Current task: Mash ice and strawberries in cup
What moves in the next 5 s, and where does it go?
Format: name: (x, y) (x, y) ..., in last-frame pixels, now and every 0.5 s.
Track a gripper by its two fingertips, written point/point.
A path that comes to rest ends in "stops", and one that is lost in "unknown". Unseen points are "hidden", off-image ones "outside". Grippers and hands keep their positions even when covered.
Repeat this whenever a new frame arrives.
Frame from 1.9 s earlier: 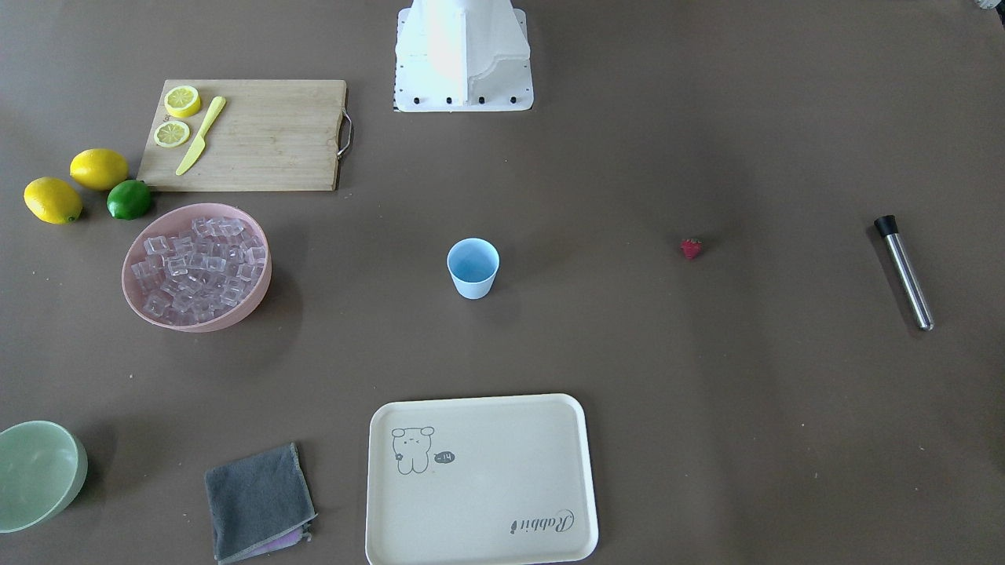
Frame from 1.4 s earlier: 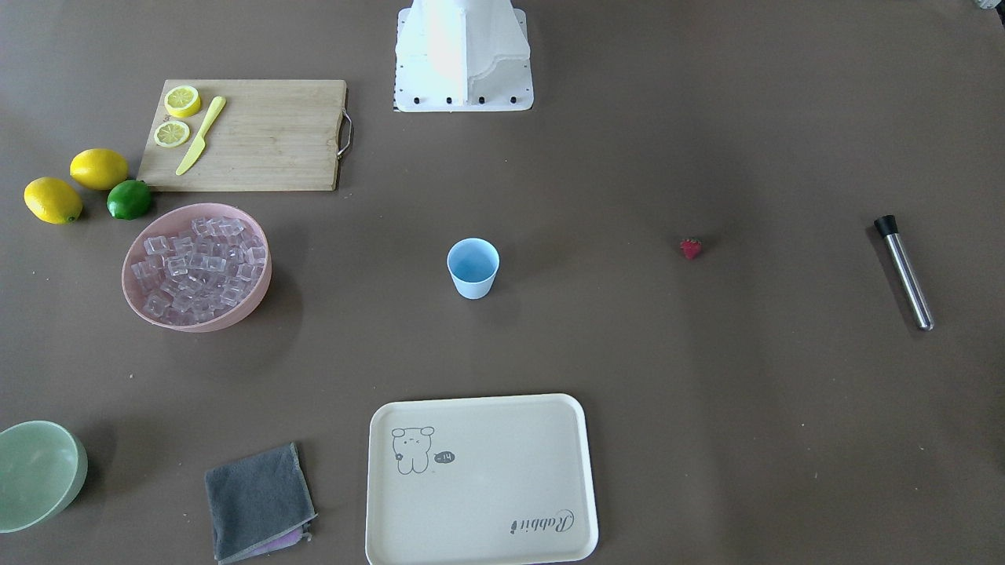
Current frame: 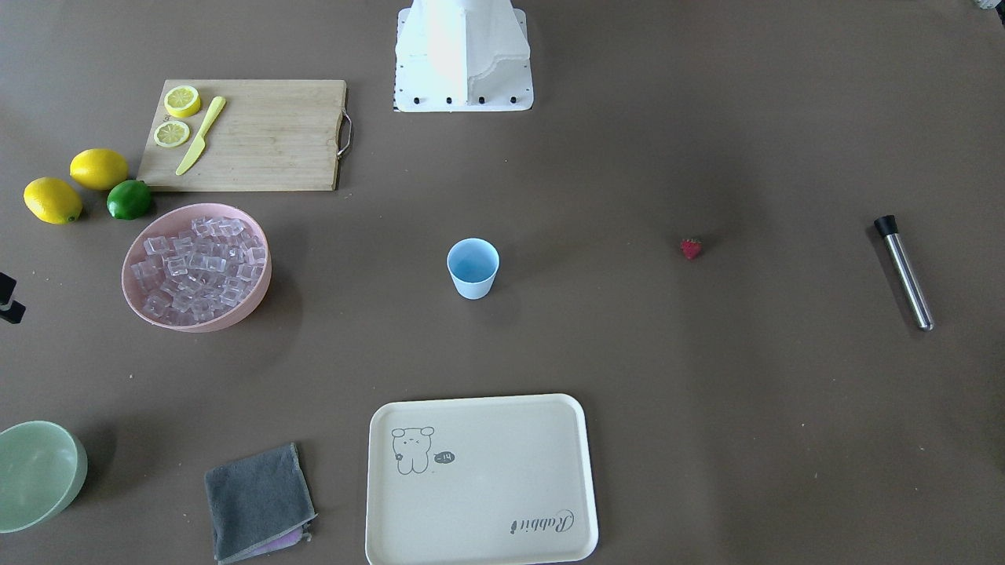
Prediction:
clear ice cube: (176, 268) (176, 268) (176, 268) (176, 268) (176, 268) (176, 268) (176, 268) (201, 266) (339, 256) (440, 248) hidden
robot's right gripper: (20, 313)/outside (150, 275)/(78, 279) (195, 259)/(132, 265) (199, 247)/(145, 257) (200, 253)/(163, 261) (195, 257)/(160, 265) (184, 262)/(167, 266) (193, 267)/(176, 272) (339, 253)/(322, 257) (468, 249)/(453, 253) (485, 253)/(465, 257)

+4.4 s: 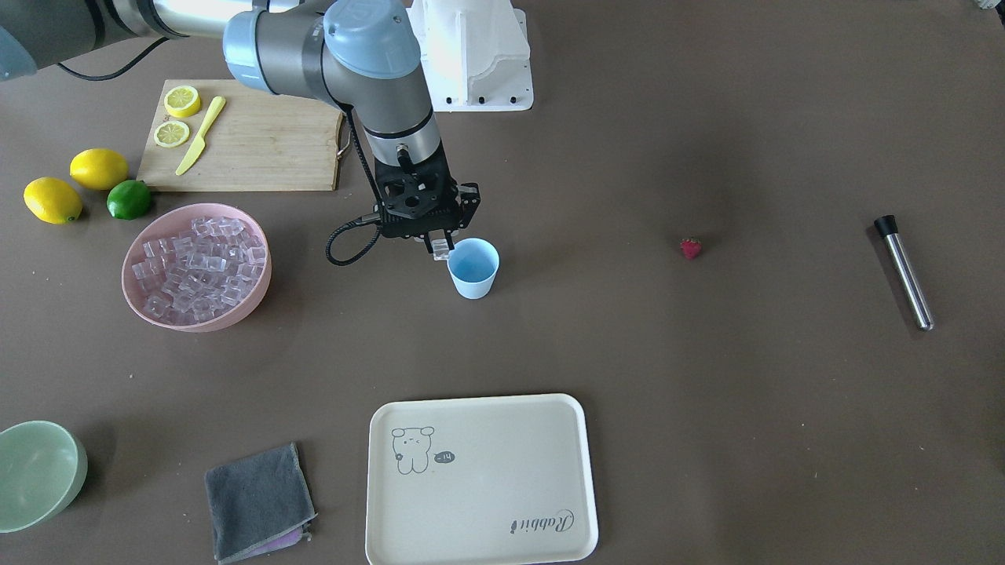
clear ice cube: (184, 246) (184, 246) (184, 246) (184, 246) hidden hidden hidden hidden hidden (210, 248) (297, 246)
robot's right gripper: (449, 247)/(433, 250) (483, 254)/(466, 257) (457, 248)/(413, 258) (317, 245)/(253, 254) (218, 250)/(151, 258) (205, 246)/(144, 258) (201, 247)/(159, 256) (201, 246)/(170, 253) (201, 244)/(173, 250) (199, 245)/(181, 249) (211, 247)/(192, 252)

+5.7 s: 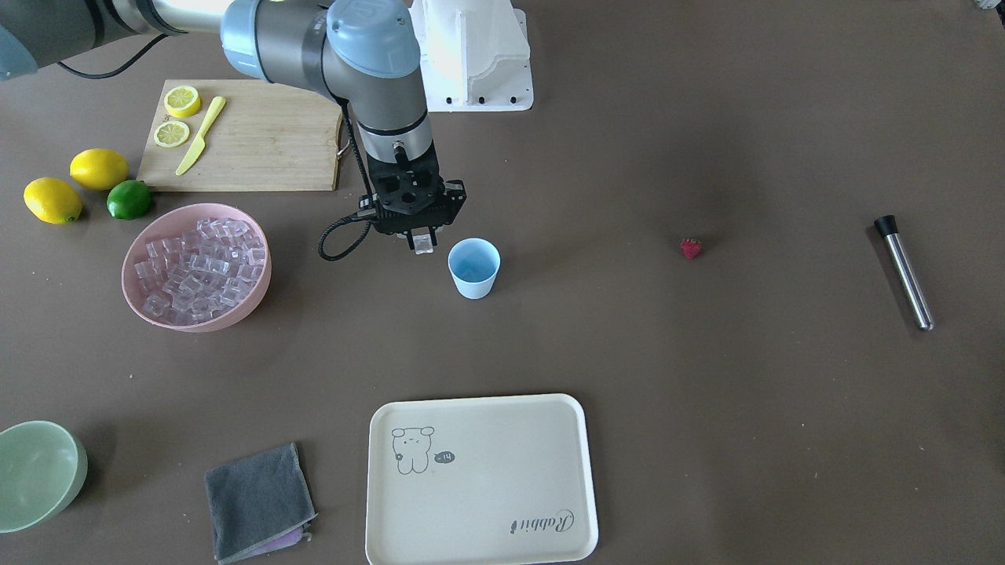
clear ice cube: (422, 243) (454, 246) (474, 248) hidden hidden hidden hidden hidden hidden hidden hidden
robot's right gripper: (432, 243)/(415, 246) (483, 240)/(467, 243) (488, 245)/(453, 251) (418, 251)/(356, 256) (285, 244)/(217, 239) (226, 260)/(157, 254) (196, 264)/(128, 281) (214, 250)/(151, 277) (225, 255)/(168, 287) stops

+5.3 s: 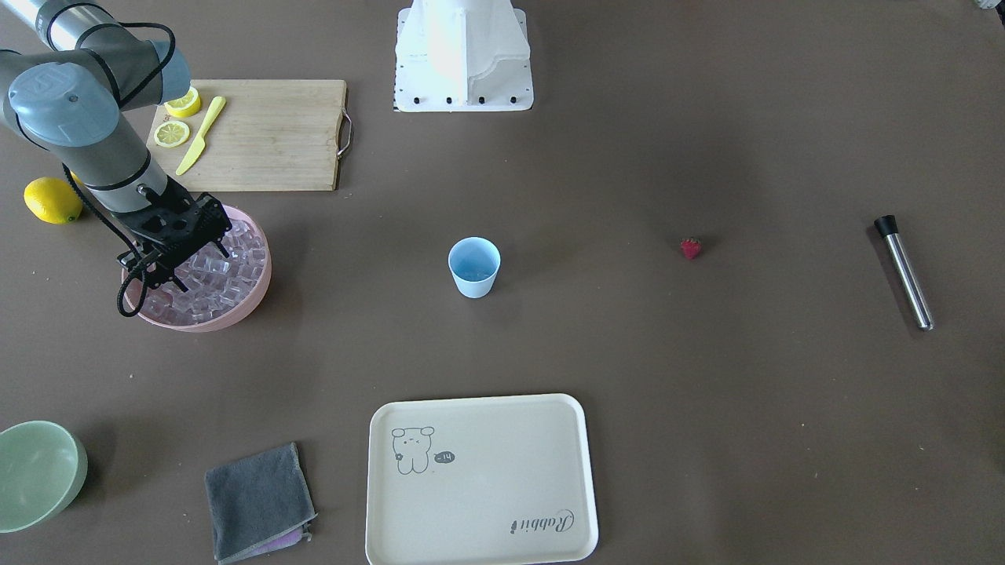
clear ice cube: (217, 267) (214, 267) (211, 268) (209, 269) (210, 273) (214, 275) (225, 275) (268, 270) (350, 259) (433, 248) (476, 249)
robot's right gripper: (223, 257)/(186, 287) (220, 264)/(204, 278) (219, 265)/(205, 278) (222, 270)/(205, 283) (226, 272)/(206, 288) (216, 278)/(205, 287) (214, 281)/(202, 290) (307, 264)/(293, 272) (447, 242)/(433, 247) (483, 250)/(470, 254) (491, 253)/(475, 258)

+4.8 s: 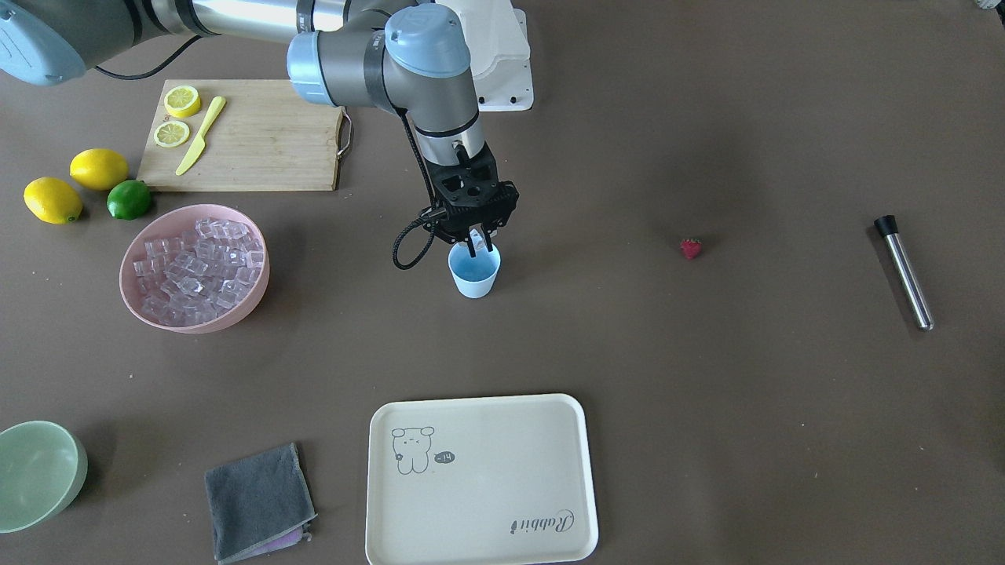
clear ice cube: (477, 242) (475, 258) (473, 273) stops
robot's left gripper: outside outside outside/(1001, 234) (891, 296)/(827, 286) (823, 323)/(760, 315) (793, 309)/(732, 300) (780, 298)/(723, 289) (758, 280)/(704, 272) (713, 269)/(662, 262) (705, 262)/(657, 254) (712, 252)/(666, 245)
robot's right gripper: (486, 250)/(473, 255) (499, 254)/(465, 265) (388, 286)/(321, 298) (63, 320)/outside outside outside outside outside outside outside outside

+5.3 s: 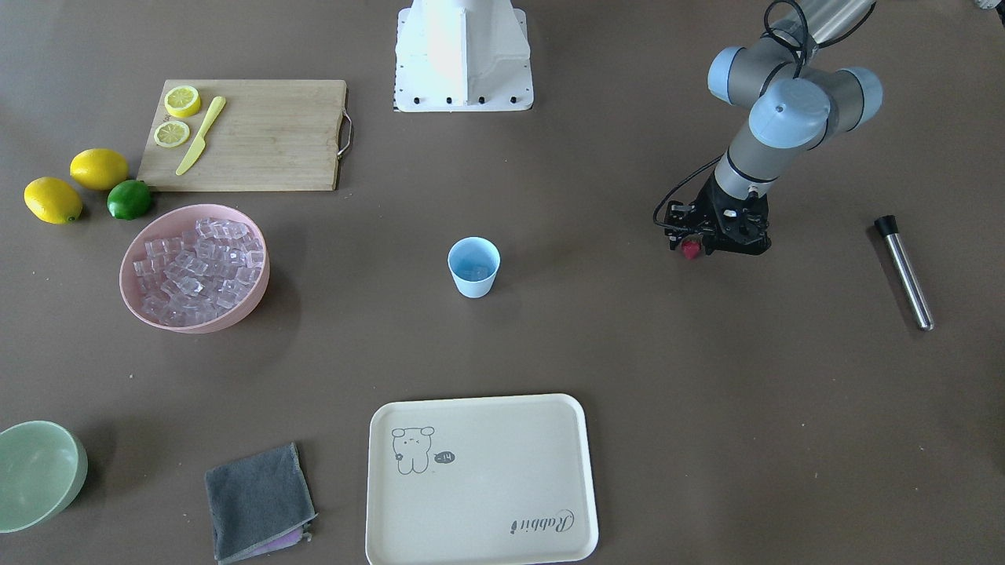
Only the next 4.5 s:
red strawberry: (689, 248) (655, 247) (622, 247) (572, 246) (509, 246) (469, 251) (469, 262) (468, 274) stops
robot's left gripper: (709, 250)/(670, 244) (692, 248)/(675, 246) (656, 247)/(639, 245) (554, 233)/(535, 233) (491, 235)/(472, 237) (479, 245)/(454, 249) (536, 237)/(482, 243) (713, 258)/(658, 260) (897, 273)/(838, 275) (943, 281)/(891, 281)

